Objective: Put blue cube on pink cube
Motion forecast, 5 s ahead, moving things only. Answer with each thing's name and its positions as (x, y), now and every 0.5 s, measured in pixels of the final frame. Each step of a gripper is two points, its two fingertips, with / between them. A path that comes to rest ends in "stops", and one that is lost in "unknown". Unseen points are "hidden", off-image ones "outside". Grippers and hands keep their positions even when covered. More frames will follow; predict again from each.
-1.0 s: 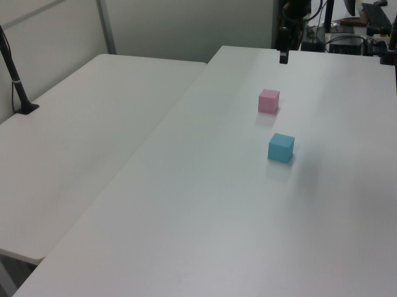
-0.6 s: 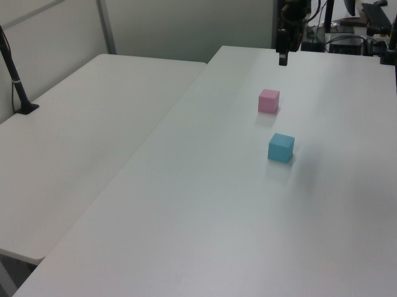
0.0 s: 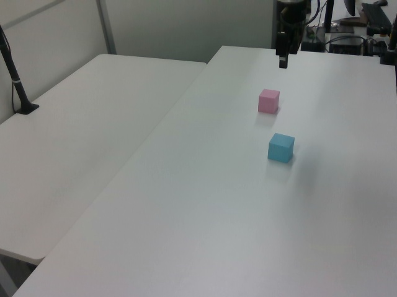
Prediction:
blue cube: (281, 148) (281, 148) (281, 148) (281, 148) (281, 148) (281, 148) (280, 146) (281, 99) (282, 73) (273, 73) (271, 77)
robot gripper: (283, 67)/(292, 54) (288, 69)/(297, 56) (293, 71)/(301, 58) (291, 82)/(299, 68) (276, 124)/(285, 108) (275, 149)/(284, 132) (274, 152)/(281, 138) (276, 105)/(283, 93) (277, 78)/(284, 67) (267, 79)/(273, 68) (266, 81)/(272, 71)

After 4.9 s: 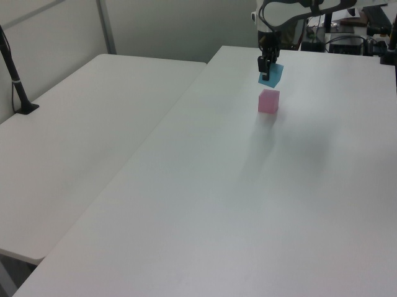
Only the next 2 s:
blue cube: (271, 75) (272, 82) (271, 85) stops
robot gripper: (265, 80)/(272, 70) (267, 87)/(273, 77) (267, 92)/(274, 80) (263, 72)/(271, 61) (273, 55)/(283, 43)

